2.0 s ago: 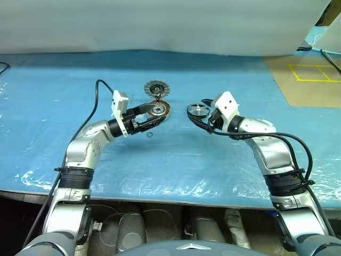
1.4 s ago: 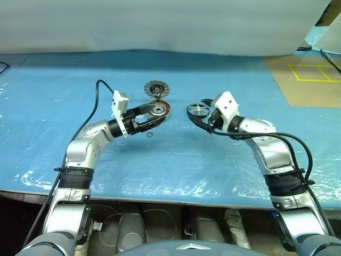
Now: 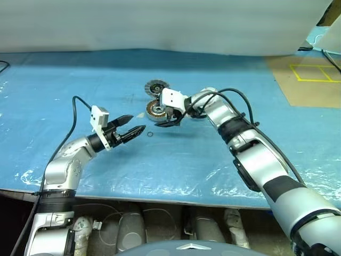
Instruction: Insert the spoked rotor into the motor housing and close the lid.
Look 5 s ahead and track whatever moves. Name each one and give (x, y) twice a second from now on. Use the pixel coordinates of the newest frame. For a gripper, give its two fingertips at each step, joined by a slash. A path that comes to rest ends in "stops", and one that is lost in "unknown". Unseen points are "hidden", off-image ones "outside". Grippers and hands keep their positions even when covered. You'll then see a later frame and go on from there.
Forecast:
motor housing with copper coils: (158, 110) (156, 109) (157, 109) (155, 109) (154, 109) (153, 110) (163, 113) (176, 134) (171, 139) (171, 142) (171, 144)
round grey motor lid: (157, 89) (155, 87) (156, 87) (154, 87) (153, 87) (151, 89) (159, 91) (173, 111) (169, 115) (168, 122) (169, 126)
left gripper: (134, 116)/(146, 126) (133, 119)/(147, 129) (135, 119)/(148, 129) (137, 119)/(151, 129) (138, 119)/(151, 129) (140, 120)/(153, 130) (140, 120)/(153, 130) (144, 121)/(157, 130) stops
right gripper: (154, 125)/(160, 102) (154, 123)/(159, 101) (157, 122)/(161, 101) (152, 121)/(156, 100) (151, 120)/(155, 99) (150, 119)/(153, 101) (161, 122)/(164, 104) (174, 143)/(176, 125) (171, 149)/(172, 130) (170, 157)/(173, 133) (176, 159)/(178, 135)

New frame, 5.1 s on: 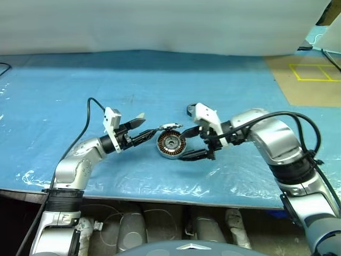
small metal ring: hidden (151, 134) (151, 134) (152, 134) (152, 134) (152, 134) (153, 134) (153, 134) (152, 135) (150, 138) (148, 141)
left gripper: (145, 119)/(158, 130) (144, 125)/(155, 136) (146, 126)/(157, 137) (149, 125)/(160, 136) (153, 123)/(162, 136) (151, 123)/(161, 137) (147, 123)/(157, 136) (151, 125)/(158, 133) (153, 129)/(156, 133) (151, 133)/(153, 137) (148, 138)/(150, 141)
right gripper: (178, 158)/(180, 135) (196, 137)/(207, 124) (208, 123)/(226, 119) (214, 118)/(233, 117) (216, 118)/(236, 117) (214, 119)/(233, 118) (212, 121)/(231, 120) (212, 122)/(230, 120) (211, 122)/(229, 120) (210, 122)/(228, 119) (208, 121)/(226, 118)

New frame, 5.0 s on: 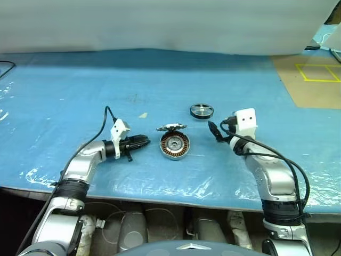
small metal ring: (148, 141) (157, 140) (169, 141) (176, 141) (179, 143) (179, 143) (178, 143) (176, 142) (175, 139) stops
left gripper: (148, 138)/(150, 141) (157, 137)/(159, 142) (170, 137)/(171, 142) (177, 138)/(178, 143) (180, 140)/(180, 146) (179, 140)/(181, 146) (179, 137)/(180, 147) (183, 127)/(182, 151) (174, 136)/(175, 155) (157, 135)/(161, 151) (152, 137)/(157, 153)
right gripper: (208, 121)/(226, 118) (209, 138)/(224, 129) (206, 163)/(218, 145) (201, 176)/(211, 153) (199, 171)/(210, 150) (198, 175)/(210, 153) (197, 171)/(209, 150) (196, 170)/(209, 148) (196, 169)/(207, 148) (186, 142)/(187, 139) (175, 135)/(175, 132)

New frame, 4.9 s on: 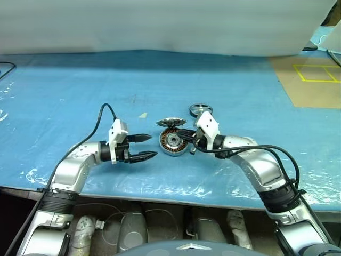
left gripper: (152, 137)/(158, 153) (151, 139)/(156, 155) (150, 144)/(156, 161) (151, 146)/(156, 162) (151, 146)/(156, 162) (151, 146)/(156, 162) (153, 143)/(158, 161) (159, 140)/(164, 157) (154, 142)/(161, 158) stops
right gripper: (176, 134)/(176, 131) (169, 141)/(170, 138) (167, 139)/(167, 136) (168, 137)/(169, 134) (169, 136)/(170, 134) (170, 136)/(171, 134) (193, 140)/(194, 137) (212, 94)/(215, 92) (191, 98)/(194, 96) (193, 107)/(196, 103) (194, 114)/(197, 107)

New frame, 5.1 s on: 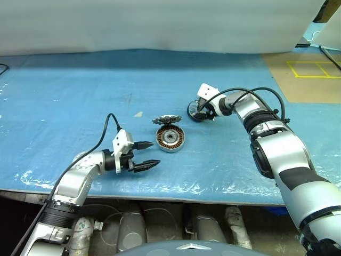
spoked rotor: (199, 111) (196, 110) (218, 116) (201, 139) (188, 137) (177, 136) (174, 132) stops
right gripper: (194, 115)/(198, 108) (194, 114)/(197, 108) (216, 119)/(217, 113) (200, 141)/(204, 134) (187, 139)/(190, 132) (176, 137)/(178, 131) (173, 135)/(176, 128) stops

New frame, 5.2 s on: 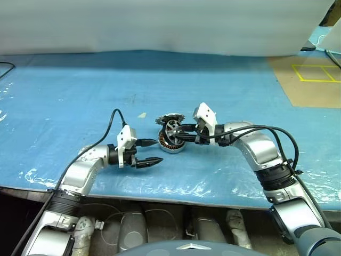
right gripper: (173, 136)/(175, 128) (173, 140)/(177, 126) (171, 140)/(177, 121) (169, 138)/(175, 122) (170, 137)/(173, 127) (170, 137)/(171, 131) (177, 132)/(178, 127) (174, 132)/(175, 127) (170, 130)/(173, 126) (174, 130)/(176, 126) (175, 131)/(177, 126)

